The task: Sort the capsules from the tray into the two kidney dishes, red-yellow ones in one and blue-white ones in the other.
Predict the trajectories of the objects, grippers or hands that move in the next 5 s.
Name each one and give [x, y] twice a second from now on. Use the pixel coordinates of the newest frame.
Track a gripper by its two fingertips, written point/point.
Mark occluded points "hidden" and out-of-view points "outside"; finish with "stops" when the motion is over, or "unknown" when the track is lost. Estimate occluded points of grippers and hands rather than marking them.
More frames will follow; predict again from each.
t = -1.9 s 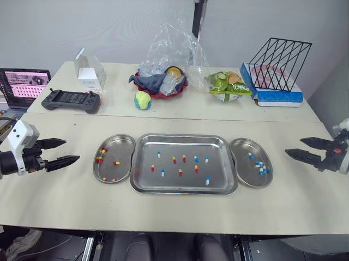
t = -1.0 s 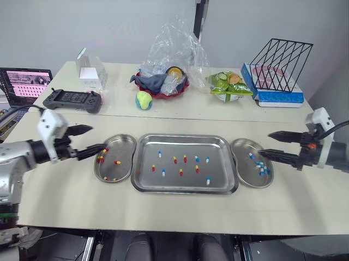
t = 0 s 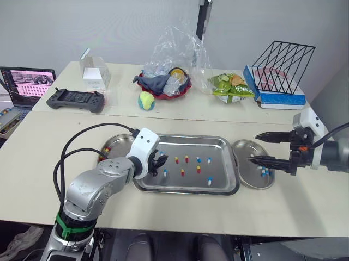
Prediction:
red-yellow capsule: hidden hidden [156, 169] [156, 169] hidden hidden hidden [129, 152] [127, 153] [124, 155] [120, 158]
blue-white capsule: [165, 173] [166, 172] [166, 172] [166, 172] [165, 172] [164, 172] [165, 172] [165, 173] [163, 173] [161, 173] [158, 174]
blue-white capsule: [161, 154] [162, 154] [162, 154] [162, 154] [161, 154] [161, 154] [161, 154] [161, 154] [160, 155] [157, 155] [154, 156]
red-yellow capsule: [183, 172] [183, 172] [183, 172] [183, 172] [183, 172] [182, 172] [183, 172] [183, 172] [181, 172] [179, 172] [175, 173]
red-yellow capsule: [177, 160] [177, 160] [177, 160] [177, 160] [177, 160] [176, 160] [177, 160] [177, 160] [175, 160] [173, 160] [169, 160]
red-yellow capsule: hidden [121, 162] [121, 162] [121, 162] [120, 162] [119, 162] [119, 162] [119, 162] [117, 163] [115, 164] [111, 166]
left gripper: [159, 151]/[168, 156] [155, 164]/[166, 163] [154, 166]/[165, 164] [156, 167]/[163, 166] [142, 149]/[147, 148] [129, 130]/[131, 131] [121, 133]/[122, 134] [98, 124]/[112, 130] [73, 117]/[95, 126] [55, 122]/[75, 133] [45, 125]/[64, 137]
right gripper: [255, 137]/[248, 158] [260, 136]/[251, 157] [263, 137]/[254, 158] [264, 138]/[254, 158] [262, 134]/[251, 155] [259, 131]/[249, 151] [255, 129]/[246, 149] [263, 124]/[252, 143] [277, 125]/[263, 141] [288, 131]/[271, 143] [289, 133]/[273, 144]

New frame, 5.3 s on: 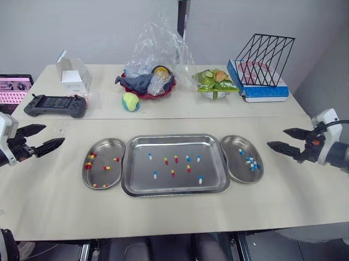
red-yellow capsule: [116, 159] [125, 156] stops
blue-white capsule: [155, 175] [161, 173] [162, 173] [161, 173] hidden hidden hidden hidden hidden hidden [225, 128]
blue-white capsule: [150, 157] [158, 155] stops
red-yellow capsule: [173, 173] [179, 173] [180, 172] [179, 172] hidden hidden hidden hidden hidden hidden [179, 173]
red-yellow capsule: [166, 161] [173, 160] [174, 160] [173, 160] hidden hidden hidden hidden hidden hidden [172, 160]
red-yellow capsule: [107, 168] [116, 164] stops
left gripper: [46, 126]/[65, 139] [45, 132]/[63, 145] [46, 127]/[65, 142] [80, 132]/[93, 152] [81, 140]/[93, 161] [77, 143]/[88, 165] [75, 141]/[88, 162] [75, 138]/[89, 159] [75, 136]/[89, 158] [75, 136]/[89, 157] [76, 133]/[90, 154]
right gripper: [282, 130]/[267, 143] [272, 128]/[257, 140] [272, 129]/[258, 141] [194, 143]/[185, 164] [171, 157]/[161, 173] [157, 172]/[151, 180] [156, 172]/[155, 179] [158, 170]/[157, 176] [159, 170]/[158, 174] [160, 165]/[160, 168] [211, 134]/[210, 136]

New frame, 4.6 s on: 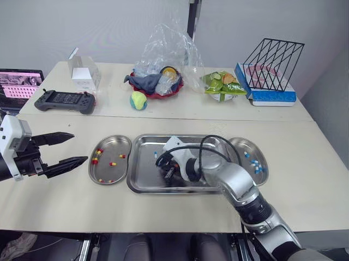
blue-white capsule: hidden [225, 128] [233, 147] [234, 155] [232, 154] [233, 154] [232, 154] hidden hidden [230, 153] [231, 154]
left gripper: [75, 135]/[88, 157] [76, 132]/[90, 153] [80, 132]/[92, 153] [79, 133]/[92, 153] [62, 142]/[80, 154] [63, 142]/[80, 152] [74, 141]/[87, 154] [67, 146]/[82, 159] [64, 148]/[81, 161] [64, 148]/[80, 161] [64, 141]/[81, 154]
right gripper: [160, 162]/[160, 165] [224, 127]/[223, 129] [245, 134]/[239, 141] [270, 129]/[254, 142] [302, 128]/[282, 135] [300, 130]/[280, 137] [236, 128]/[223, 145] [175, 144]/[164, 156] [155, 151]/[150, 158] [151, 151]/[150, 156] [181, 145]/[180, 148]

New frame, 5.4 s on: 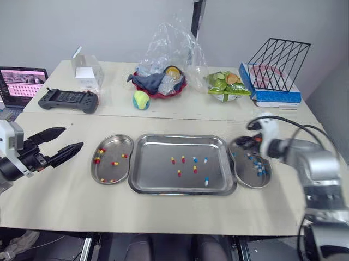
left gripper: [66, 128]/[83, 142] [76, 129]/[92, 143] [65, 132]/[82, 144] [55, 135]/[74, 145] [61, 133]/[81, 142] [96, 127]/[114, 138] [152, 141]/[166, 158] [176, 161]/[189, 177] [176, 166]/[190, 176] [181, 168]/[186, 171] [170, 161]/[172, 163]
right gripper: [235, 140]/[234, 142] [245, 150]/[244, 152] [280, 137]/[267, 142] [303, 128]/[283, 135] [297, 129]/[278, 136] [274, 131]/[260, 145] [267, 138]/[255, 155] [275, 141]/[262, 158] [274, 145]/[261, 161] [273, 143]/[260, 160] [269, 140]/[256, 156]

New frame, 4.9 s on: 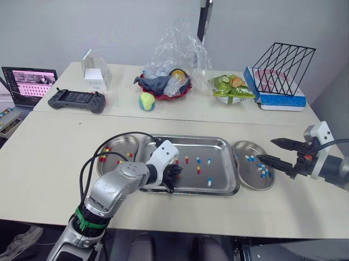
left gripper: [181, 166]/[183, 169] [127, 137]/[129, 139] [113, 152]/[115, 153] [87, 134]/[102, 143] [43, 131]/[63, 138] [46, 128]/[67, 135] [87, 127]/[104, 137] [149, 135]/[163, 148] [168, 150]/[181, 160] [172, 156]/[180, 161] [175, 157]/[178, 160]
right gripper: [270, 141]/[256, 156] [268, 139]/[254, 153] [265, 134]/[251, 151] [275, 134]/[261, 149] [297, 131]/[278, 143] [299, 128]/[279, 140] [295, 128]/[276, 141] [285, 127]/[267, 141] [278, 127]/[262, 142] [275, 130]/[261, 146] [276, 133]/[262, 148]

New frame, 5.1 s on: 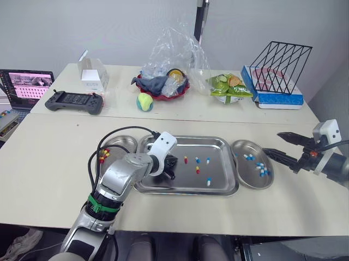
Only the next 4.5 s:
red-yellow capsule: hidden hidden hidden [117, 148] [118, 144] [118, 143] hidden hidden [120, 142] [121, 142]
red-yellow capsule: hidden [118, 163] [118, 163] [114, 168] [113, 169] [113, 169] [114, 169] [115, 169] hidden [116, 169]
left gripper: [175, 157]/[178, 159] [152, 139]/[154, 140] [128, 147]/[130, 148] [102, 142]/[116, 148] [69, 142]/[88, 148] [55, 143]/[75, 148] [84, 134]/[102, 144] [136, 131]/[151, 144] [170, 146]/[187, 155] [174, 154]/[191, 158]
right gripper: [276, 134]/[262, 149] [276, 131]/[261, 146] [273, 131]/[259, 146] [282, 131]/[266, 145] [297, 134]/[279, 145] [304, 135]/[284, 144] [299, 135]/[281, 145] [296, 137]/[278, 149] [300, 139]/[282, 151] [304, 140]/[284, 152]

